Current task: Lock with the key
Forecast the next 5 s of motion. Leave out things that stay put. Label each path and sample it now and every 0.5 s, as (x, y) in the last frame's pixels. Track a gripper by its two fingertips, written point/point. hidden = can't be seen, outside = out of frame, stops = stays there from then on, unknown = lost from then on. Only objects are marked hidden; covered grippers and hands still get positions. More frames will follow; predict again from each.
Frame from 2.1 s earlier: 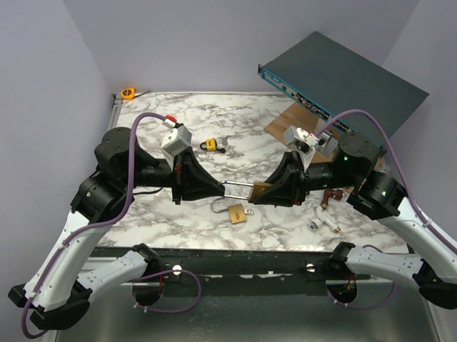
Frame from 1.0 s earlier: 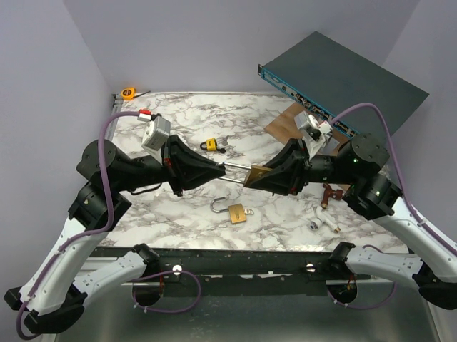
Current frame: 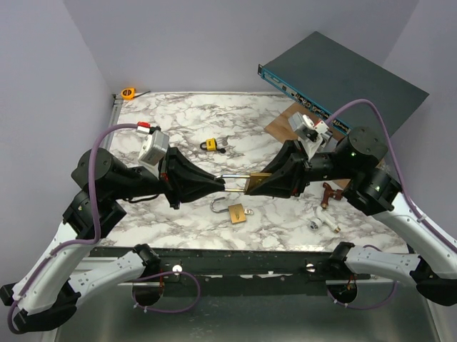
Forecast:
small brass padlock: (248, 184) (247, 185) (245, 182) (240, 184) (237, 183) (238, 178) (238, 173) (239, 169) (240, 166) (242, 162) (243, 158)
robot's left gripper: (231, 188)/(231, 189) (231, 191)/(231, 191) (232, 186)/(232, 187) (240, 208)/(240, 208) (233, 201)/(233, 201) (231, 194)/(231, 195) (231, 188)/(231, 188) (230, 184)/(230, 184) (221, 163)/(222, 165) (219, 160)/(219, 161) (213, 154)/(213, 155)
robot's right gripper: (246, 188)/(245, 183) (245, 189)/(244, 184) (243, 187)/(242, 183) (228, 176)/(228, 173) (228, 171)/(229, 168) (231, 166)/(232, 162) (234, 160)/(235, 157) (236, 158)/(237, 154) (237, 159)/(238, 156) (233, 156)/(240, 147) (245, 151)/(266, 146)

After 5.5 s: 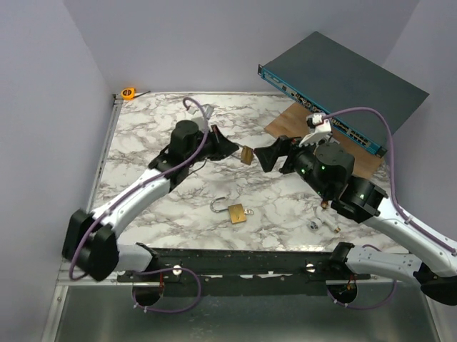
small brass padlock: (244, 154) (252, 148) (250, 149) stops
robot's left gripper: (238, 146)/(238, 146) (251, 137)/(251, 137) (243, 138)/(244, 138) (235, 136)/(245, 132) (222, 130)/(239, 125) (211, 150)/(232, 148) (200, 166)/(221, 164) (198, 168)/(219, 166) (196, 170)/(218, 167) (195, 172)/(217, 170) (194, 178)/(216, 176)
robot's right gripper: (257, 148)/(280, 145) (268, 145)/(293, 143) (264, 147)/(290, 145) (264, 147)/(290, 145) (261, 154)/(288, 153) (255, 172)/(280, 170) (248, 183)/(272, 181) (247, 198)/(268, 195) (232, 213)/(249, 208) (228, 211)/(244, 206) (229, 212)/(243, 206)

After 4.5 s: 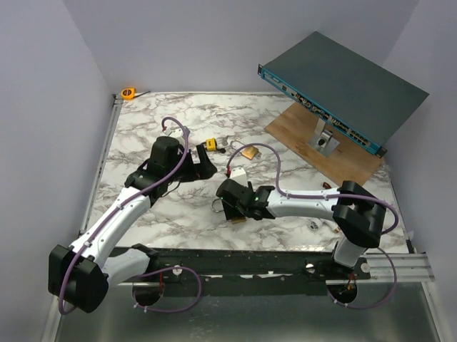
large brass padlock: (233, 212) (233, 212) (235, 191) (236, 171) (241, 162) (246, 157) (247, 156) (247, 157) (243, 163) (236, 169) (220, 169)
robot's left gripper: (195, 172)/(217, 170) (194, 177)/(216, 175) (198, 181)/(219, 181) (208, 153)/(227, 170) (215, 136)/(230, 166) (226, 144)/(237, 168) (228, 151)/(234, 164) (234, 158)/(237, 162) (237, 160)/(238, 161) (231, 171)/(232, 172) (205, 171)/(205, 172)
robot's right gripper: (228, 211)/(244, 206) (229, 212)/(243, 206) (233, 208)/(245, 203) (236, 175)/(250, 170) (244, 153)/(258, 147) (248, 155)/(262, 148) (249, 155)/(262, 147) (249, 155)/(262, 147) (249, 154)/(262, 147) (253, 152)/(277, 134) (230, 180)/(241, 149)

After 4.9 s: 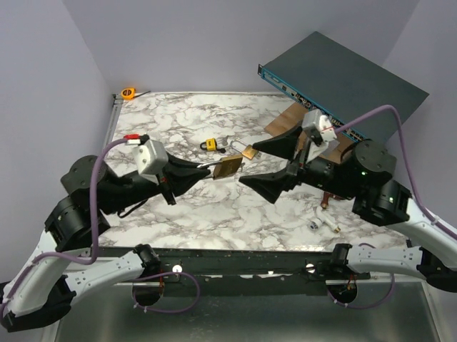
large brass padlock: (222, 168) (210, 171) (215, 184) (222, 172) (222, 169) (222, 167) (222, 166) (223, 165) (231, 173) (239, 182) (240, 181)
small silver key: (242, 165) (230, 167) (241, 186) (248, 173) (247, 167) hidden hidden hidden hidden hidden hidden
robot's left gripper: (211, 169)/(211, 169) (197, 170)/(198, 171) (200, 180)/(200, 181) (207, 167)/(207, 168) (205, 163)/(205, 164) (206, 161)/(206, 162) (207, 160)/(207, 160) (207, 159)/(208, 160) (211, 165)/(212, 172) (214, 178)/(214, 183) (216, 180)/(216, 185)
robot's right gripper: (240, 177)/(252, 146) (220, 178)/(226, 146) (242, 191)/(235, 153) (231, 182)/(227, 157) (227, 176)/(224, 162) (226, 172)/(225, 164) (226, 173)/(224, 164) (225, 169)/(224, 165) (236, 177)/(236, 172) (243, 186)/(243, 182) (245, 184)/(245, 180)

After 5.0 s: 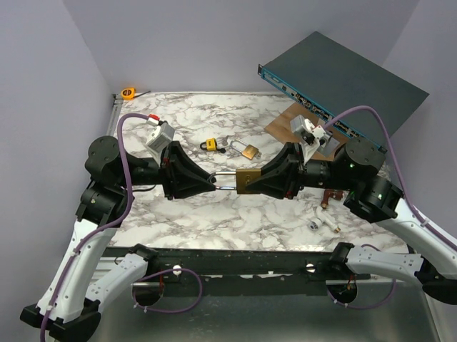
large brass padlock: (240, 181) (240, 181) (239, 182) (230, 188) (228, 184) (233, 176) (238, 168) (240, 165) (240, 171) (239, 181) (233, 189)
robot's left gripper: (216, 180)/(216, 185) (217, 180)/(217, 185) (216, 187)/(216, 188) (205, 196)/(205, 196) (204, 191)/(204, 192) (214, 179)/(214, 180) (223, 168)/(223, 168) (227, 164)/(227, 164) (229, 175)/(229, 175) (230, 190)/(229, 193) (238, 197)/(238, 198)
robot's right gripper: (245, 184)/(245, 180) (245, 184)/(245, 179) (245, 186)/(245, 181) (235, 191)/(234, 187) (233, 187)/(231, 183) (236, 180)/(236, 175) (238, 172)/(238, 168) (238, 169)/(239, 166) (238, 175)/(238, 170) (237, 185)/(236, 180) (233, 184)/(233, 180)

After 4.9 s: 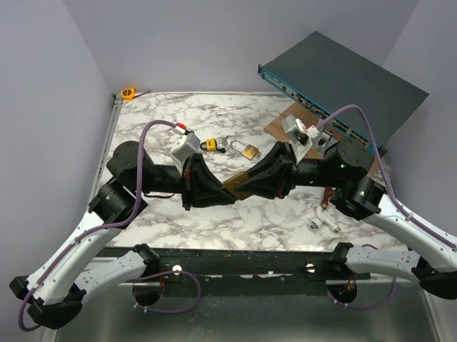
large brass padlock: (234, 189) (228, 190) (214, 207) (217, 204) (220, 202) (221, 200) (220, 198) (219, 194) (218, 187) (217, 170) (220, 172)
small silver key: hidden (248, 182) (236, 202) (238, 198) (240, 195) (240, 193) (241, 189) (245, 181) (248, 175) hidden hidden
robot's left gripper: (238, 198)/(238, 199) (226, 199)/(226, 200) (213, 214)/(212, 215) (216, 212)/(215, 213) (218, 210)/(218, 211) (219, 209)/(218, 210) (218, 209)/(218, 210) (216, 206)/(216, 206) (218, 189)/(218, 190) (218, 172)/(219, 172) (223, 178)/(224, 178)
robot's right gripper: (233, 185)/(232, 180) (236, 198)/(235, 177) (253, 201)/(249, 178) (242, 201)/(238, 185) (242, 199)/(239, 188) (239, 198)/(238, 191) (238, 191)/(238, 190) (253, 186)/(253, 185) (247, 167)/(247, 166) (247, 168)/(247, 168) (243, 173)/(244, 173)

